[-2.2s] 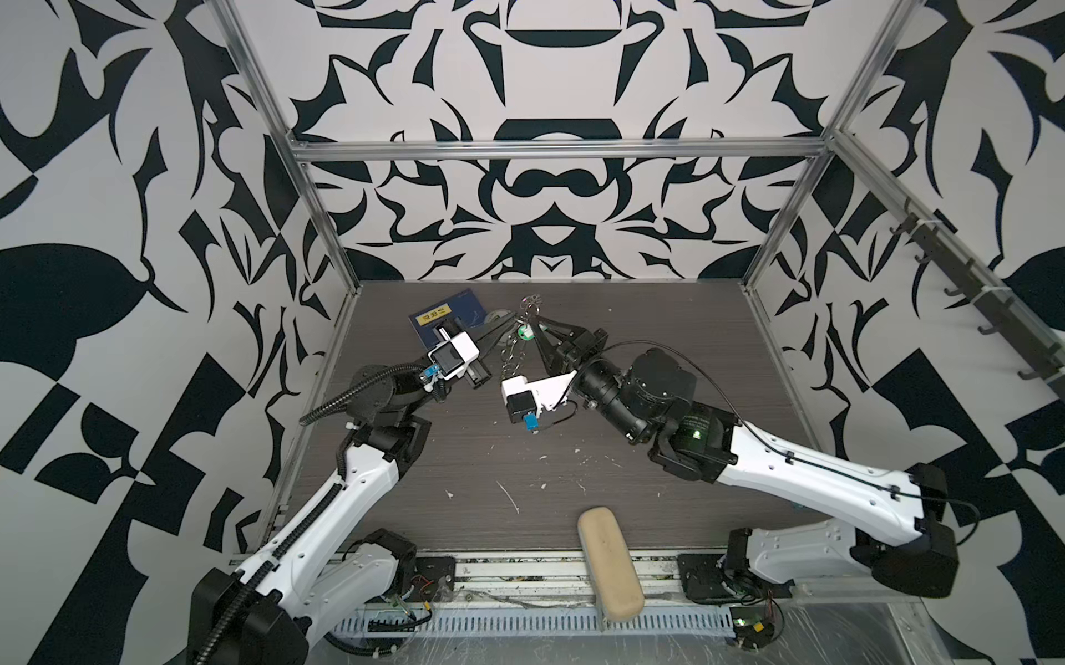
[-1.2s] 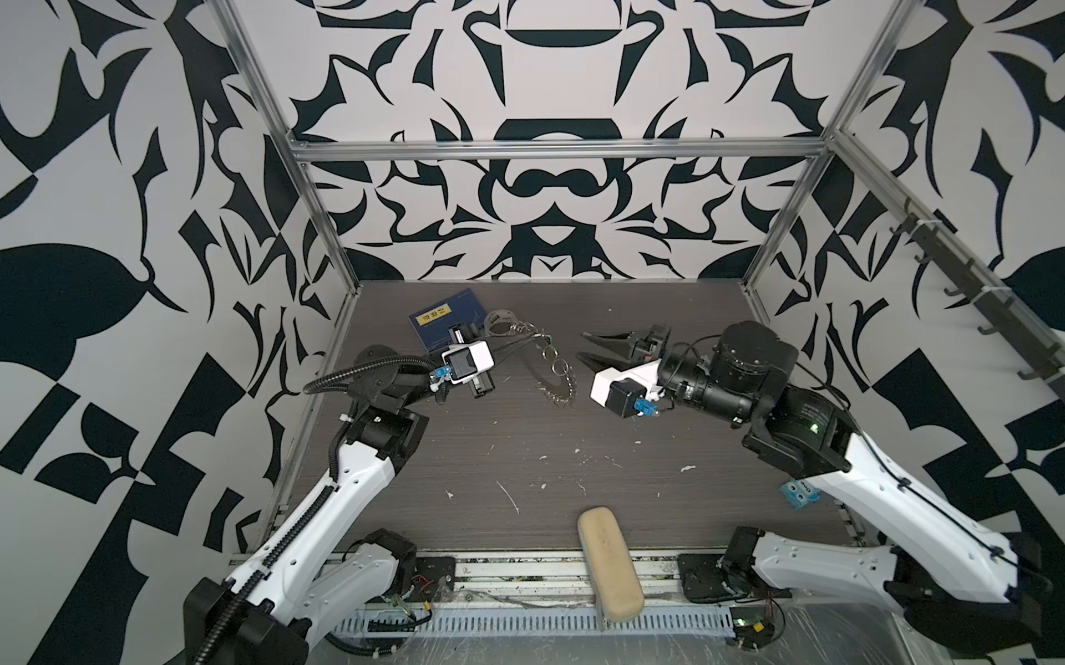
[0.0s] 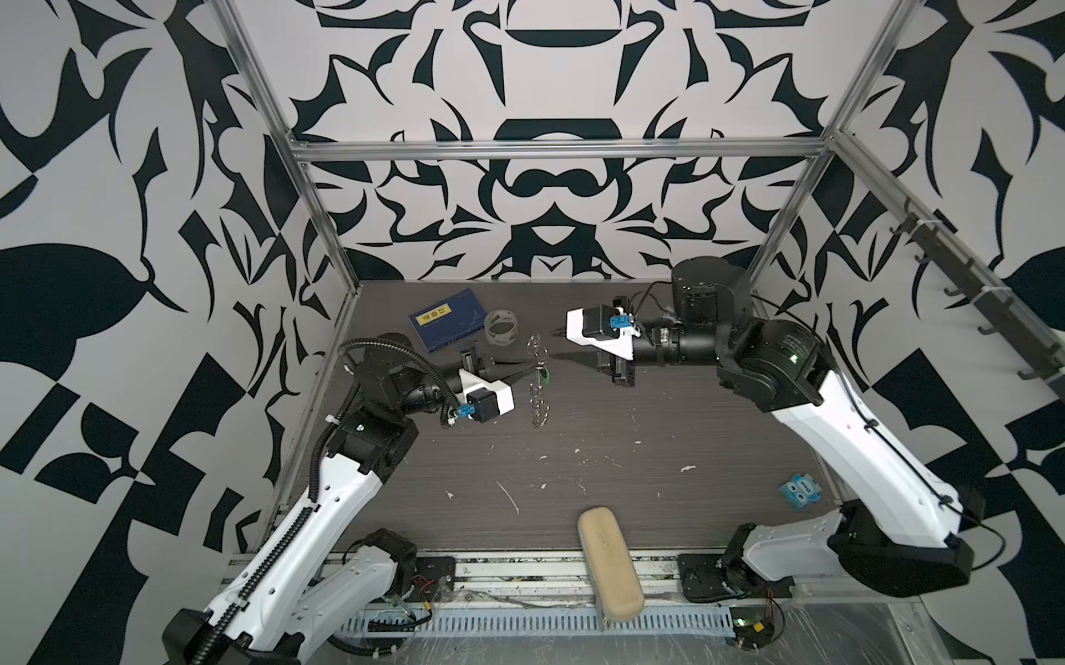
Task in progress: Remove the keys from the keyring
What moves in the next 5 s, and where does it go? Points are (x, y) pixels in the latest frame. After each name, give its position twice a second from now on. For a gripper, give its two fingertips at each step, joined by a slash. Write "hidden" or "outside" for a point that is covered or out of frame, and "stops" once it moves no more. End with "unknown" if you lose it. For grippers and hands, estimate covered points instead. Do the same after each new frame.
right gripper: (551, 332)/(551, 354) (541, 364)/(543, 376) (539, 366)/(543, 376) (539, 370)/(541, 378) (538, 372)/(541, 381) (541, 372)/(542, 382) (550, 360)/(553, 376) (542, 367)/(545, 378) (538, 370)/(541, 379) (537, 367)/(540, 376) (539, 358)/(544, 367)

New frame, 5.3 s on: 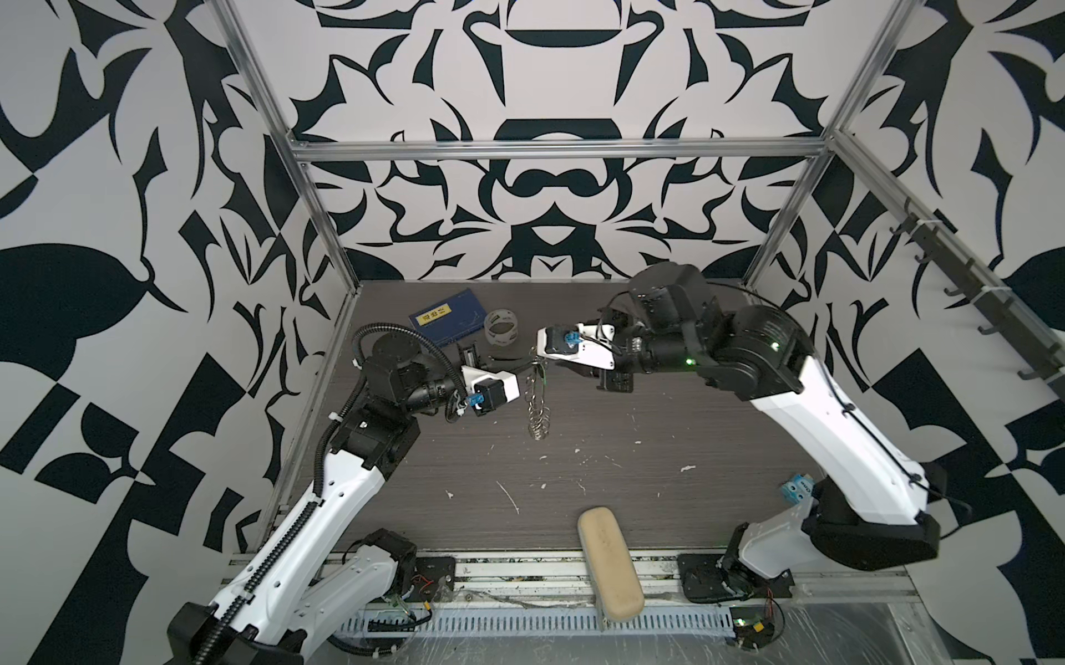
large metal keyring with small rings: (538, 392) (536, 385) (524, 366) (521, 358) (524, 361) (521, 372) (523, 385) stops
green-headed key: (541, 371) (529, 368) (527, 357) (527, 352) (527, 352) (526, 359) (527, 367) stops
left gripper: (534, 359)/(536, 364) (527, 353)/(528, 357) (520, 338)/(522, 341) (518, 332)/(519, 335) (520, 335)/(520, 338) (521, 345)/(521, 348) (521, 349)/(521, 352) (519, 347)/(519, 351) (519, 350)/(519, 353) (519, 351)/(519, 354) (520, 349)/(520, 365)
right gripper: (541, 352)/(546, 361) (560, 361)/(562, 371) (562, 348)/(559, 368) (551, 337)/(547, 357) (534, 331)/(532, 345) (529, 333)/(529, 342) (527, 337)/(527, 350) (528, 344)/(528, 362) stops

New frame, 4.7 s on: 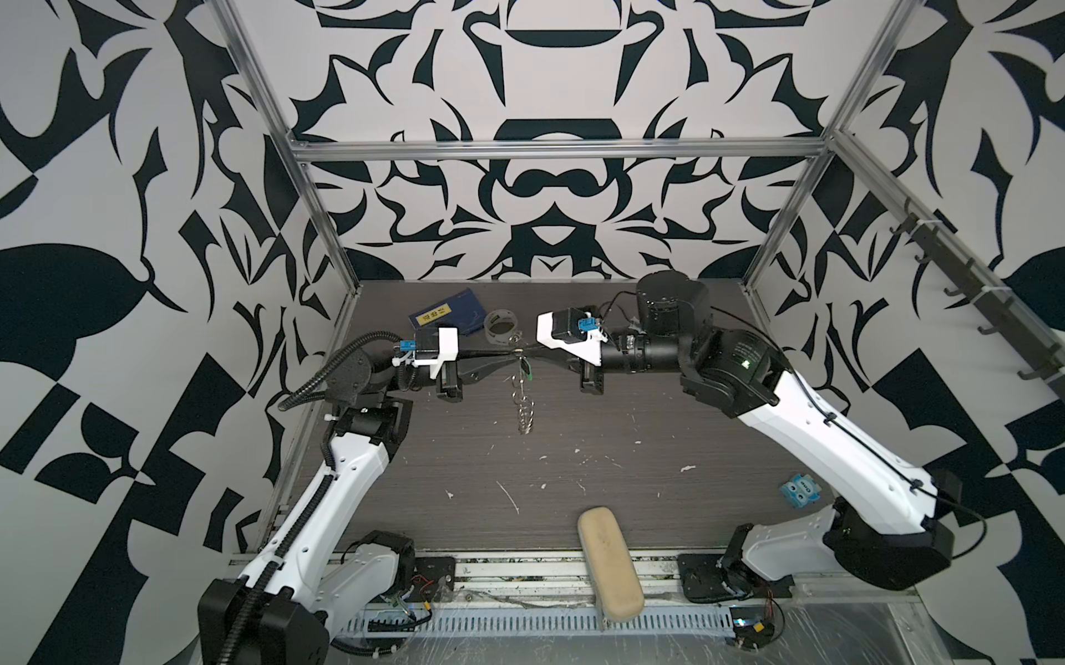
large metal keyring with small rings: (522, 384) (527, 384) (536, 376) (542, 377) (540, 374) (539, 372) (540, 374) (538, 376) (539, 375) (539, 372) (541, 361)
green-headed key: (526, 367) (527, 371) (537, 365) (543, 367) (543, 366) (543, 366) (541, 366) (540, 367) (539, 366) (540, 362) (544, 344)
left gripper: (519, 351)/(519, 354) (521, 347)/(521, 372) (528, 343)/(526, 360) (542, 344)/(541, 359) (540, 345)/(540, 358) (539, 346)/(539, 357) (540, 346)/(540, 359) (542, 346)/(542, 360) (541, 342)/(541, 360) (539, 338)/(539, 357) (523, 325)/(525, 343)
right gripper: (522, 346)/(522, 352) (529, 354)/(531, 361) (537, 353)/(538, 358) (540, 352)/(540, 357) (538, 351)/(538, 356) (536, 351)/(536, 356) (536, 351)/(536, 356) (536, 351)/(536, 356) (536, 349)/(536, 354) (536, 346)/(536, 351) (545, 331)/(545, 335)

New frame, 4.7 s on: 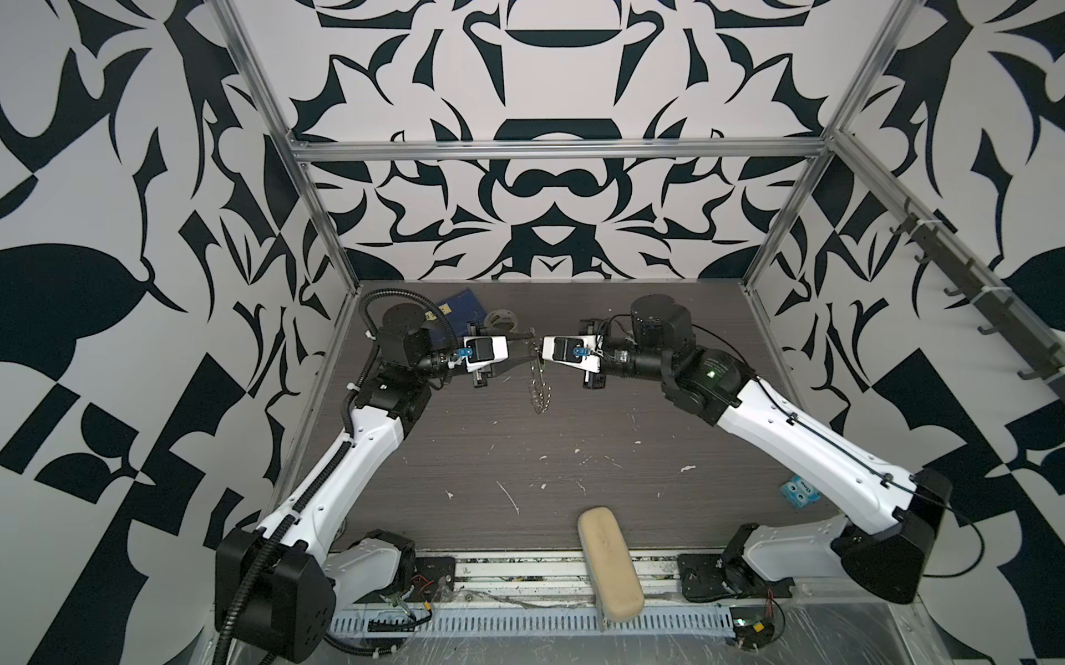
large metal keyring with small rings: (539, 371) (547, 353) (547, 345) (541, 355) (539, 369) (538, 378) stops
green-headed key: (541, 361) (550, 337) (553, 331) (548, 339) (542, 352) (535, 360) stops
left gripper: (538, 336)/(538, 356) (518, 316)/(521, 335) (505, 297)/(512, 317) (507, 304)/(516, 324) (520, 328)/(527, 347) (525, 337)/(527, 347) stops
right gripper: (536, 344)/(536, 349) (549, 323)/(549, 328) (552, 313)/(552, 318) (547, 320)/(547, 325) (540, 335)/(540, 340) (534, 342)/(534, 347) (531, 344)/(531, 349) (542, 342)/(540, 354) (556, 339)/(551, 359) (536, 347)/(533, 368) (532, 352)/(531, 371)

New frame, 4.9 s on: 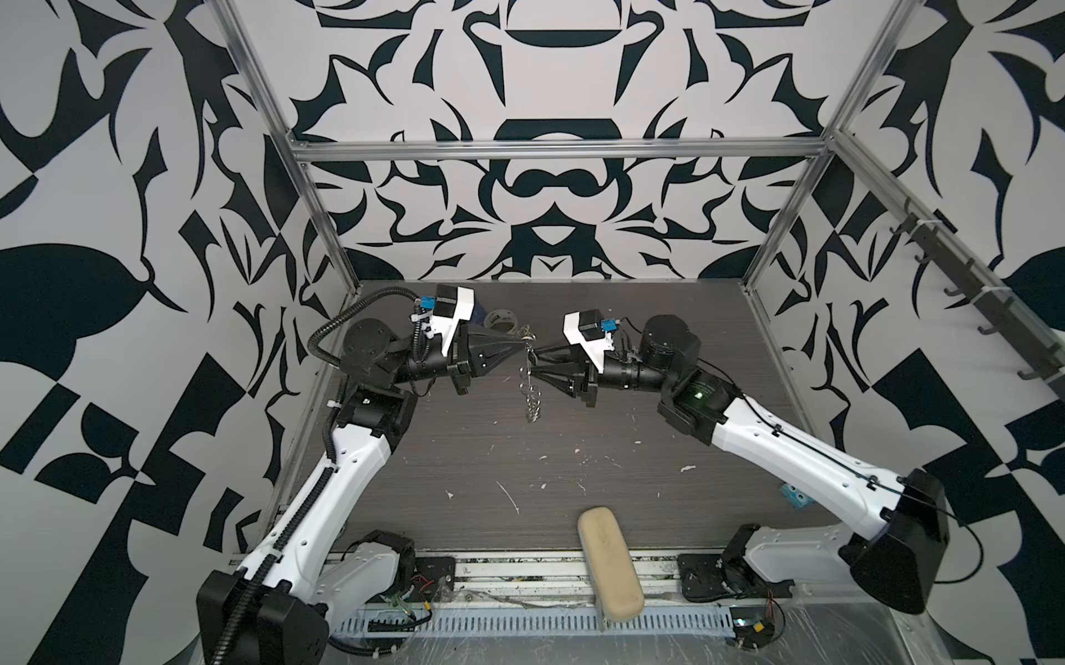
large metal keyring with small rings: (531, 376) (526, 376) (528, 387) (529, 399) (527, 394) (526, 396) (516, 391) (522, 383) (527, 384) (534, 389) (542, 379)
green-headed key: (532, 359) (538, 356) (538, 363) (539, 371) (534, 362) (527, 357) (521, 349) (525, 346) (531, 347) (533, 346) (538, 335)
left gripper: (527, 341)/(527, 344) (526, 344)/(526, 349) (525, 358)/(525, 362) (524, 372)/(524, 376) (519, 371)/(519, 374) (516, 371)/(516, 374) (511, 366)/(511, 369) (516, 361)/(516, 365) (524, 354)/(524, 359) (533, 357)/(533, 360) (537, 343)/(537, 347)
right gripper: (531, 351)/(529, 372) (538, 356)/(536, 364) (540, 361)/(538, 369) (543, 366)/(541, 374) (531, 357)/(531, 367) (524, 354)/(526, 364) (519, 347)/(521, 357) (523, 345)/(525, 355) (527, 346)/(531, 354) (528, 343)/(531, 351) (533, 331)/(535, 340)

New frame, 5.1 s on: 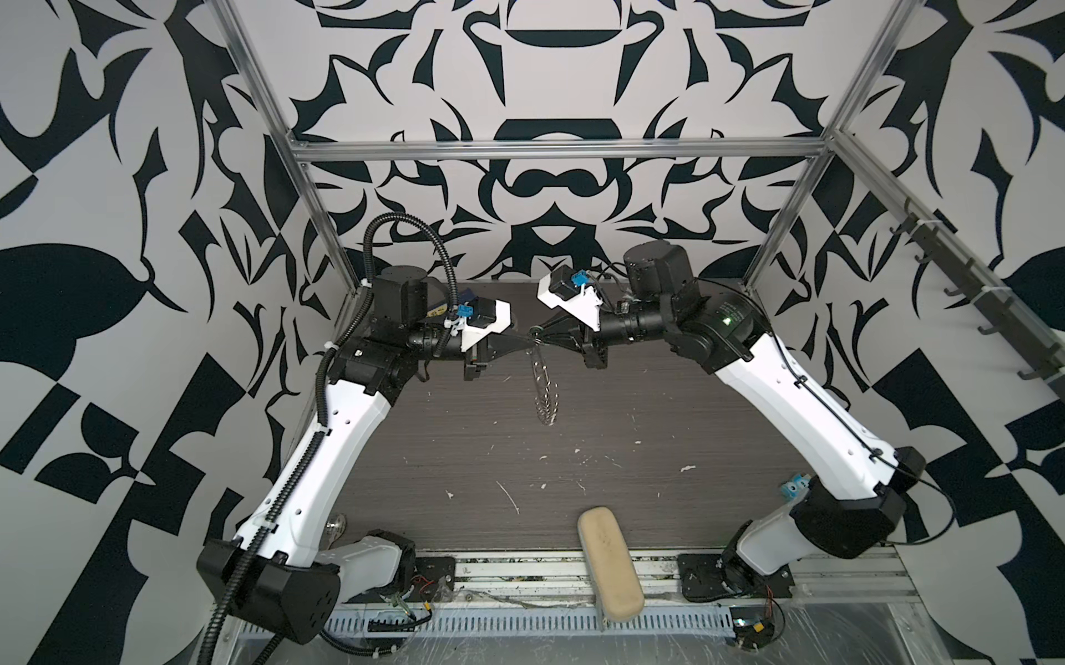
large metal keyring with small rings: (544, 377) (551, 314) (543, 321) (547, 315) (553, 313) (551, 318) (549, 334) (547, 346) (546, 352) (547, 355) (545, 372)
green-headed key: (539, 332) (546, 276) (550, 270) (555, 271) (553, 278) (549, 287) (545, 307) (543, 316) (541, 317) (541, 321) (542, 342)
left gripper: (538, 341)/(538, 344) (546, 284)/(546, 289) (548, 282)/(548, 287) (549, 282)/(549, 287) (549, 278)/(549, 283) (545, 281)/(545, 286) (538, 303)/(538, 308) (537, 316)/(537, 321) (538, 320)/(538, 325) (528, 319)/(531, 335) (517, 343)/(522, 373)
right gripper: (534, 329)/(536, 337) (543, 273)/(543, 281) (545, 257)/(543, 274) (548, 249)/(543, 268) (552, 237)/(545, 254) (569, 239)/(562, 267) (572, 272)/(567, 299) (562, 295)/(558, 315) (549, 306)/(548, 319) (547, 313)/(547, 322) (549, 336)/(550, 344)

